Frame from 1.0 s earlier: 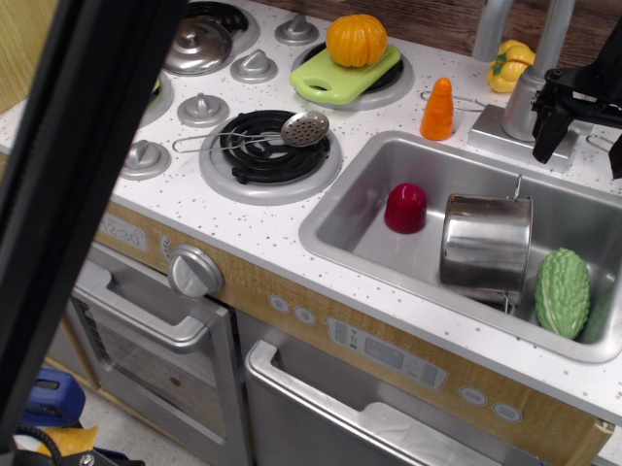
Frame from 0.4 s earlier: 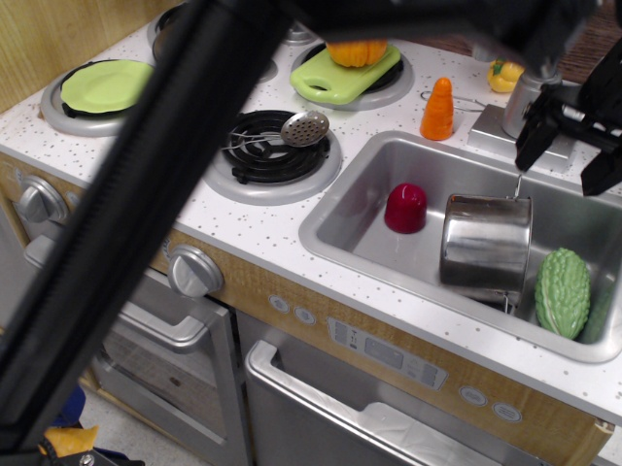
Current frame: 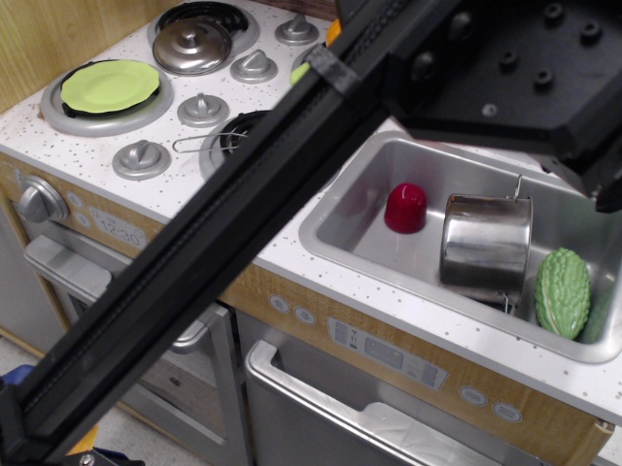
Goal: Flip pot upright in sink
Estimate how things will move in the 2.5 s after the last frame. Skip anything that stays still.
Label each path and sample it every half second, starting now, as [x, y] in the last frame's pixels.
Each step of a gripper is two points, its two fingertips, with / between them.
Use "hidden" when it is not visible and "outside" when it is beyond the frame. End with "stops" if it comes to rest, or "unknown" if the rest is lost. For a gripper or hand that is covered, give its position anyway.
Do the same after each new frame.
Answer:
stainless steel pot: [487, 247] [487, 247] [486, 247] [481, 250] [502, 251] [492, 254]
black robot gripper: [544, 172]/[601, 210] [521, 191]/[570, 231] [484, 219]/[531, 258] [463, 227]/[501, 253] [458, 228]/[480, 234] [438, 246]/[463, 244]

